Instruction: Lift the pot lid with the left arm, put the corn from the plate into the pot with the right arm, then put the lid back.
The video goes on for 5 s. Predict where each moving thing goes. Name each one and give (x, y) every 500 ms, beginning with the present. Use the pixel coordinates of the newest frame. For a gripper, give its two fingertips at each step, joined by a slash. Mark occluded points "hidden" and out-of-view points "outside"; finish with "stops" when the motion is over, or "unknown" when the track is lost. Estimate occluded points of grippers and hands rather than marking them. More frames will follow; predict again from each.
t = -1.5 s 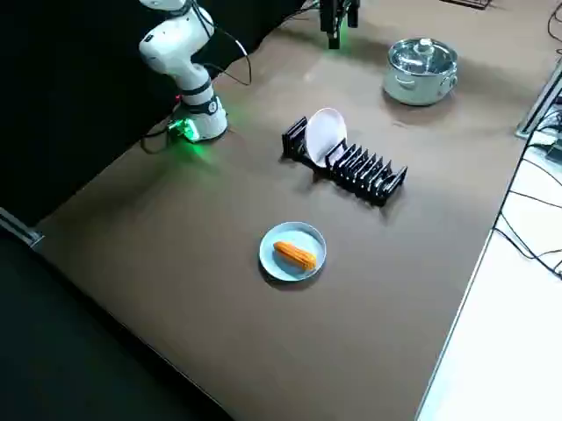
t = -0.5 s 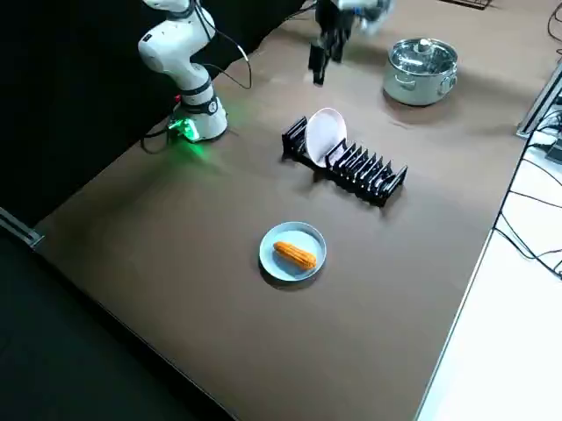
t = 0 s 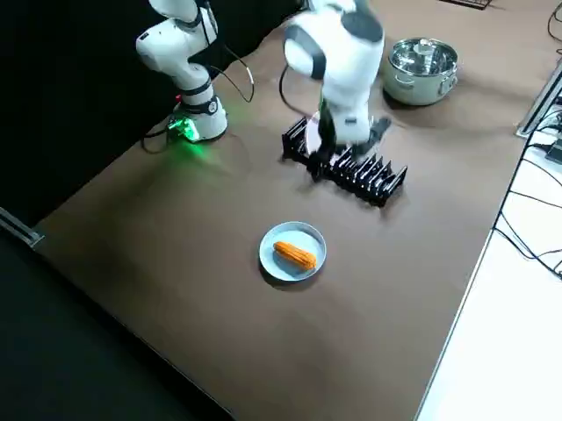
orange corn cob: (295, 255) (295, 255) (295, 255) (298, 254) (310, 237) (334, 181) (357, 128) (374, 91) (391, 55) (402, 49) (411, 53)
glass pot lid: (423, 55) (423, 55) (423, 55) (423, 55) (426, 52) (436, 40) (444, 29) hidden hidden hidden hidden
left gripper: (313, 178)/(331, 156) (304, 211)/(319, 192) (294, 244)/(306, 227) (292, 264)/(301, 250) (306, 246)/(314, 233) (332, 191)/(338, 178) (356, 138)/(361, 125) (372, 100)/(377, 89) (388, 63)/(393, 53) (399, 55)/(404, 46) (409, 59)/(413, 50)
right gripper: outside outside outside (420, 52)/(423, 43) (424, 48)/(427, 39) (433, 36)/(436, 26) (441, 25)/(444, 16) outside outside outside outside

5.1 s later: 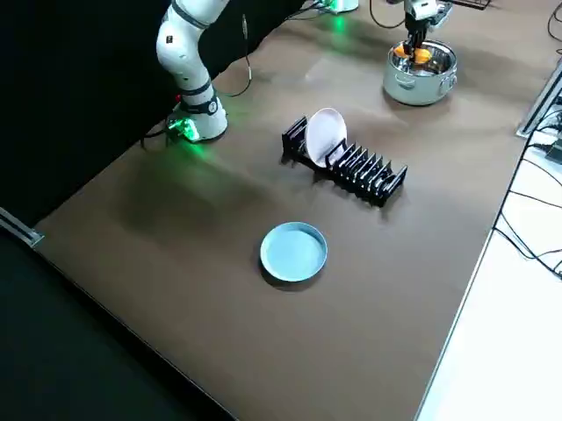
orange corn cob: (413, 54) (415, 62) (417, 70) stops
glass pot lid: hidden hidden hidden hidden (465, 4) (453, 17) (440, 32) (426, 47) (424, 51) stops
left gripper: (410, 60)/(414, 51) (412, 67)/(417, 59) (414, 75)/(420, 67) (422, 60)/(432, 48) (430, 45)/(444, 29) (416, 49)/(432, 31) (399, 56)/(415, 36) (381, 64)/(399, 42) (360, 63)/(380, 40) (339, 61)/(360, 38) (330, 49)/(353, 25)

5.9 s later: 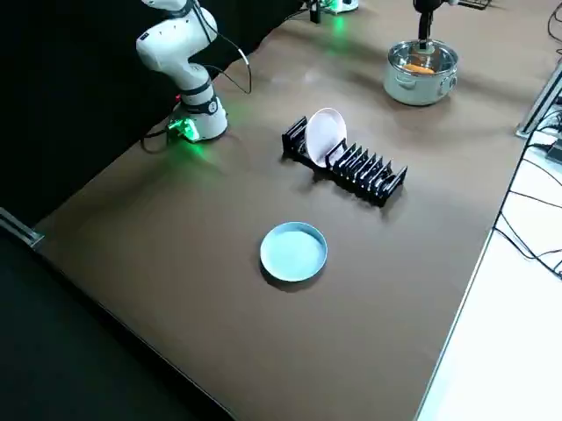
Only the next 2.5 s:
left gripper: (315, 23)/(342, 1) (313, 33)/(342, 13) (313, 40)/(343, 22) (316, 42)/(345, 24) (319, 44)/(347, 25) (321, 45)/(349, 26)

